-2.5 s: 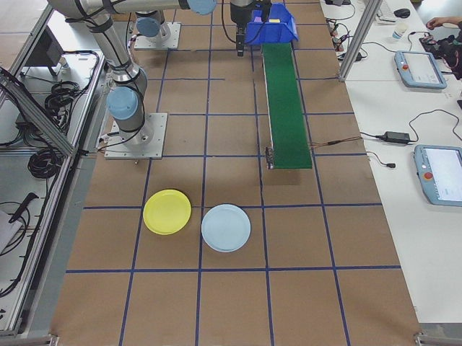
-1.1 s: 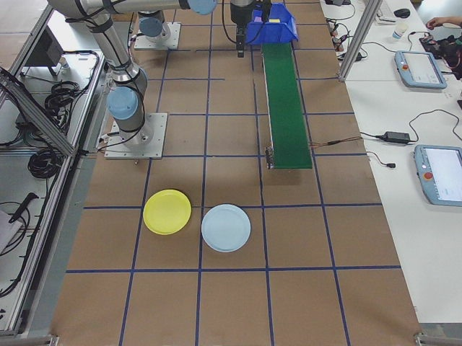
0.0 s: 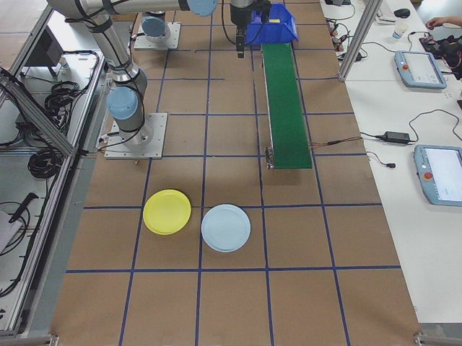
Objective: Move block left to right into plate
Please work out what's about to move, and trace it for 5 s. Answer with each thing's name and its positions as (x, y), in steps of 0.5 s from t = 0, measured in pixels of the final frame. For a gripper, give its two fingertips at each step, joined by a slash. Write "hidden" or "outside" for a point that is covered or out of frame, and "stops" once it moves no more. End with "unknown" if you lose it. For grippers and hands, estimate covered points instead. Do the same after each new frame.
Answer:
robot's left gripper: (264, 6)/(260, 15) (262, 16)/(258, 24) (263, 19)/(259, 27) (265, 14)/(261, 23) (264, 14)/(260, 23) (262, 23)/(259, 29) (261, 24)/(259, 28) (263, 0)/(262, 4) outside (276, 22)/(276, 25) (278, 37)/(278, 44)

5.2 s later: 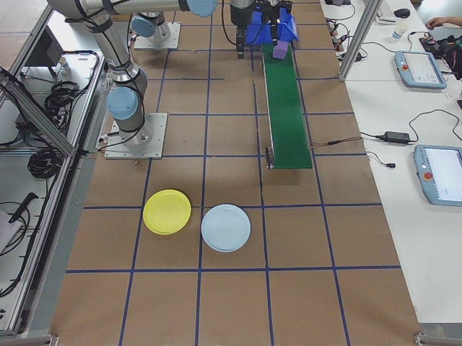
purple block: (280, 50) (280, 55) (281, 59) (281, 63) hidden hidden hidden (284, 81) (285, 85) (286, 90) (287, 95)
yellow block: (274, 25) (274, 25) (274, 25) (274, 25) (274, 25) (274, 25) (274, 25) (274, 25) (276, 14) (274, 16) (271, 31)
robot's left gripper: (278, 39)/(277, 46) (280, 22)/(278, 31) (278, 1)/(275, 11) (277, 10)/(275, 19) (277, 15)/(276, 24) (279, 15)/(278, 24) (279, 20)/(279, 28) (279, 27)/(279, 30) (281, 18)/(281, 20) (280, 5)/(279, 7) (275, 28)/(275, 31)
robot's right gripper: (243, 44)/(241, 58) (243, 44)/(241, 59) (245, 44)/(242, 59) (252, 51)/(249, 67) (264, 82)/(259, 99) (280, 102)/(276, 120) (284, 103)/(281, 123) (288, 102)/(287, 122) (289, 107)/(289, 128) (288, 111)/(287, 131) (287, 112)/(286, 132)

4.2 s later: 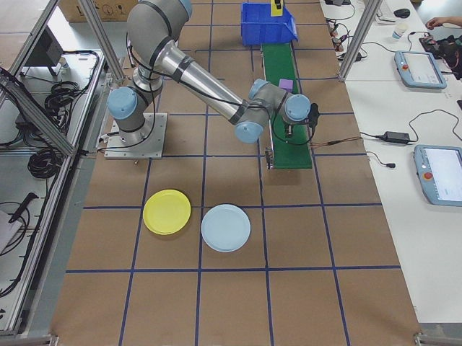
purple block: (286, 87) (287, 92) (287, 96) hidden hidden hidden hidden (290, 132) (289, 139) (280, 156) (249, 193)
yellow block: (276, 9) (273, 24) (271, 37) (273, 46) (275, 55) (276, 59) (276, 64) (277, 68) (278, 72) (278, 77) (279, 81)
robot's left gripper: (282, 6)/(281, 8) (277, 15)/(277, 17) (276, 38)/(275, 41) (279, 38)/(276, 47) (280, 25)/(278, 34) outside/(260, 0) outside outside stops
robot's right gripper: (289, 110)/(288, 131) (288, 111)/(287, 132) (286, 112)/(285, 132) (286, 112)/(285, 133) (287, 112)/(285, 133) (289, 112)/(286, 133) (293, 113)/(289, 134) (296, 116)/(292, 136) (291, 132)/(290, 138) (284, 154)/(284, 160) (250, 198)/(250, 206)

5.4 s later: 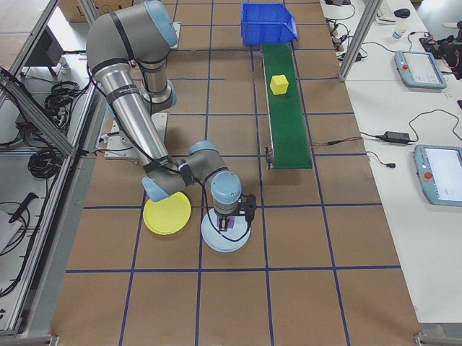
purple block: (226, 220) (220, 221) (215, 222) stops
yellow block: (279, 84) (280, 89) (280, 92) hidden hidden (282, 109) (283, 114) (284, 120) (286, 127) (259, 149) (225, 174)
robot's right gripper: (227, 206)/(224, 229) (228, 202)/(224, 226) (267, 152)/(268, 173) (283, 125)/(285, 145) (290, 115)/(293, 135) (290, 107)/(295, 127) (285, 105)/(290, 124) (284, 107)/(287, 124) (286, 125)/(288, 131) (282, 138)/(283, 143) (230, 173)/(229, 178)

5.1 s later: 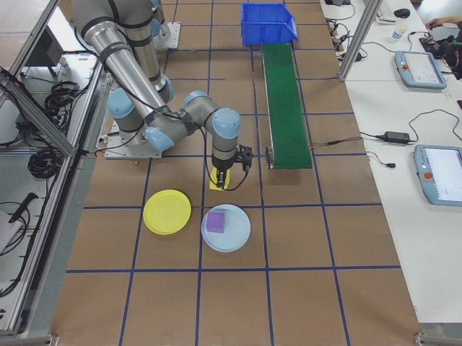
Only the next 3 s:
yellow block: (219, 179) (196, 191) (173, 204) (167, 207) stops
robot's right gripper: (220, 178)/(220, 184) (179, 192)/(172, 212) (175, 196)/(166, 217) (212, 170)/(204, 190) (246, 106)/(242, 122) (245, 61)/(245, 75) (238, 49)/(237, 63)

